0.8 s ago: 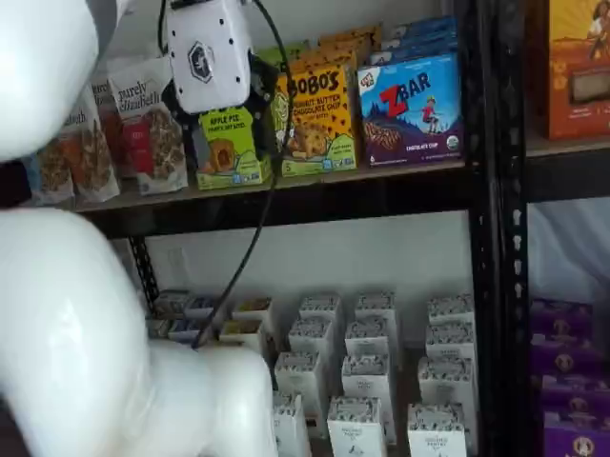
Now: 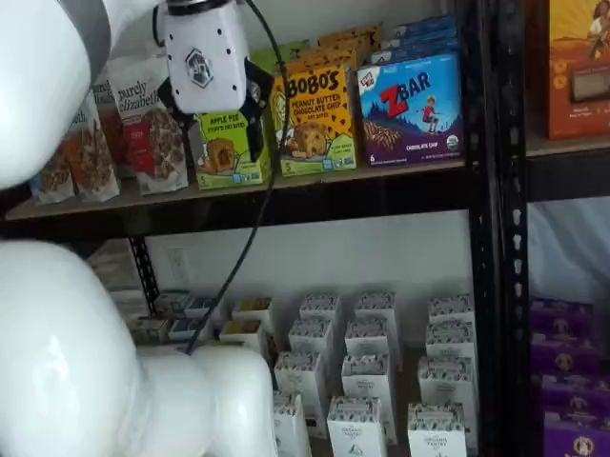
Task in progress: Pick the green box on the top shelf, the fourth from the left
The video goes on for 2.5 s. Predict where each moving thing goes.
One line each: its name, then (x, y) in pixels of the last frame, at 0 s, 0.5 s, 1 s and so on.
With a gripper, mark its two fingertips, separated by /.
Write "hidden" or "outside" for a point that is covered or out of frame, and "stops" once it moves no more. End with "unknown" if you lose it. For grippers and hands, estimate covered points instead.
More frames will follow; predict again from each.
white gripper with black fingers: (191, 169)/(254, 161) (187, 165)/(245, 158) (189, 151)/(244, 144) (185, 139)/(238, 131) (181, 126)/(233, 118) (178, 116)/(229, 109)

